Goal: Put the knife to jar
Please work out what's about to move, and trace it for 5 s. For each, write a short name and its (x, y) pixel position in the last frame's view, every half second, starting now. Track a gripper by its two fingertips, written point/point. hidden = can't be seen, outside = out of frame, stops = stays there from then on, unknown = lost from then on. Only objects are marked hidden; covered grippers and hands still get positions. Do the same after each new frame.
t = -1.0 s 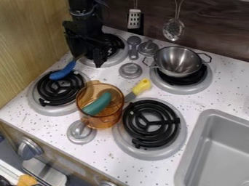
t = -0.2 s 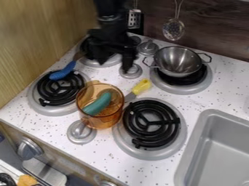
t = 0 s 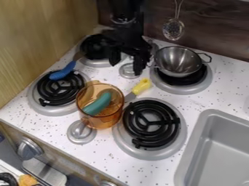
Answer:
yellow-handled toy knife: (137, 90) (137, 90) (137, 90) (137, 90) (134, 88) (133, 87) (137, 83) (134, 81) (142, 76) (147, 73) (136, 75)
black robot gripper: (113, 65)/(137, 75) (120, 77)/(142, 88) (123, 85)/(144, 96) (126, 86)/(141, 95) (128, 89)/(138, 94) (128, 88)/(139, 91) (130, 85)/(144, 87) (126, 85)/(140, 84) (133, 79)/(148, 78) (138, 76)/(153, 76) (126, 78)/(143, 79)

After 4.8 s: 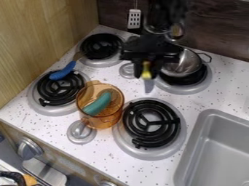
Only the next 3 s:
yellow-handled toy knife: (147, 75) (119, 75) (106, 83) (103, 96) (103, 101) (103, 104) (103, 106)
green toy cucumber: (97, 105) (97, 105) (97, 105) (97, 105) (96, 106) (95, 108) (94, 109)
black robot gripper: (138, 78)/(154, 78) (110, 78)/(126, 79) (97, 87)/(114, 87) (92, 96)/(111, 95) (87, 88)/(111, 89) (82, 77)/(110, 80) (79, 70)/(110, 75)

